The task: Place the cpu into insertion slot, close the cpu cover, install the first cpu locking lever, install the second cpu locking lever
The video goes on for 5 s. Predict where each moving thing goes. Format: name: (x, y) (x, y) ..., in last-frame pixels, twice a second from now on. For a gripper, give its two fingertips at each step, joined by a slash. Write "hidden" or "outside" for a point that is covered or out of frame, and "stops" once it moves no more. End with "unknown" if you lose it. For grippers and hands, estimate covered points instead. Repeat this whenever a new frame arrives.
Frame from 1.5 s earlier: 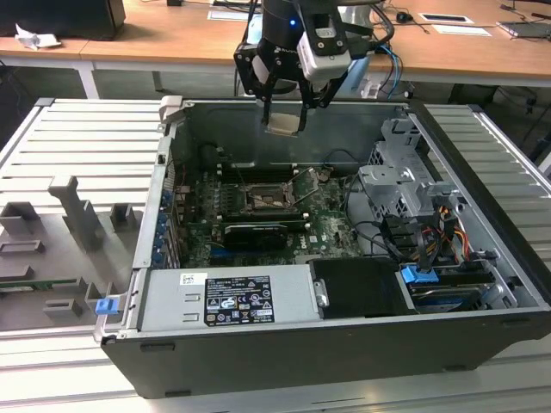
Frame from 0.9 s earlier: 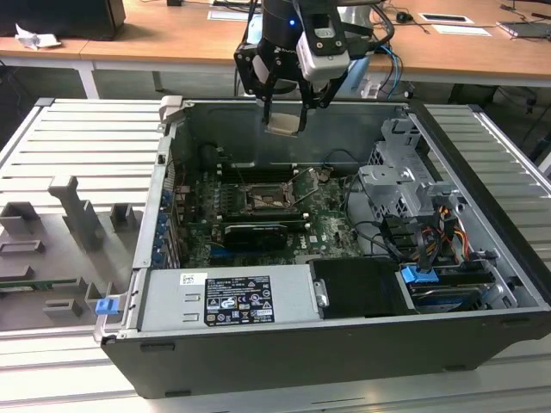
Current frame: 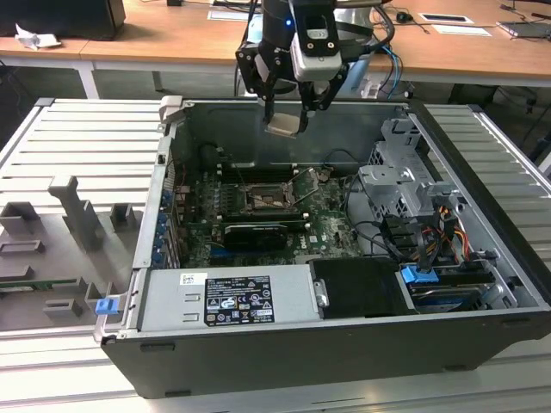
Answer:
silver CPU chip: (284, 126) (284, 127) (285, 128) (285, 129) (285, 130) (285, 131) (286, 132) stops
gripper: (300, 133)/(271, 126) (299, 135)/(271, 128) (300, 137)/(271, 129) (300, 139)/(273, 129) (300, 140)/(274, 129) (301, 142)/(276, 129) (301, 143)/(278, 129) (300, 145)/(279, 131) stops

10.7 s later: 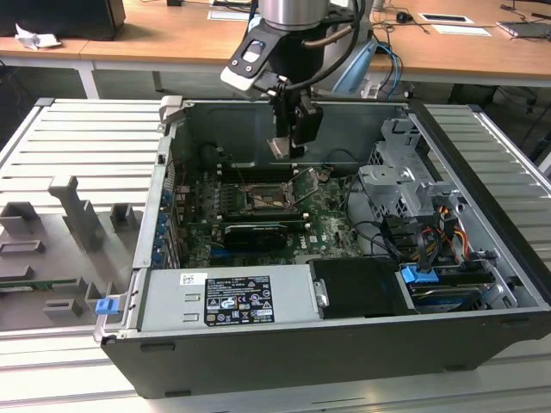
gripper: (294, 161)/(284, 142) (294, 162)/(285, 144) (293, 163)/(285, 144) (293, 163)/(285, 145) (293, 164)/(286, 145) (292, 165)/(286, 146) (292, 166)/(286, 147) (292, 166)/(287, 148) (291, 167)/(287, 149) stops

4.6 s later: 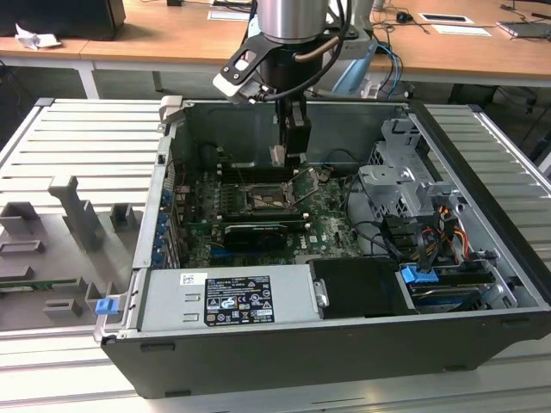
silver CPU chip: (286, 156) (286, 158) (286, 162) (285, 166) (284, 168) (283, 169) (282, 170) (280, 172) (279, 174) (277, 176) (275, 179)
gripper: (291, 170)/(286, 151) (291, 172)/(286, 153) (290, 175)/(286, 156) (290, 180)/(285, 161) (289, 182)/(285, 163) (288, 183)/(284, 164) (286, 184)/(282, 165) (285, 185)/(281, 166) (283, 187)/(280, 168) (281, 190)/(278, 171) (280, 192)/(277, 173)

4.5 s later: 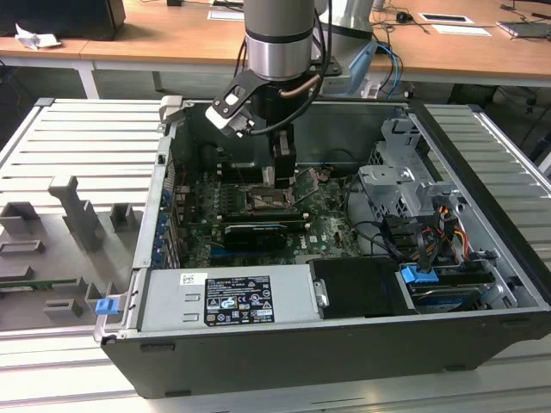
silver CPU chip: (277, 176) (275, 179) (274, 182) (273, 185) (273, 186) (272, 187) stops
gripper: (281, 190)/(278, 171) (280, 192)/(277, 173) (277, 196)/(274, 177) (276, 198)/(274, 180) (276, 199)/(273, 181) (276, 200)/(273, 182) stops

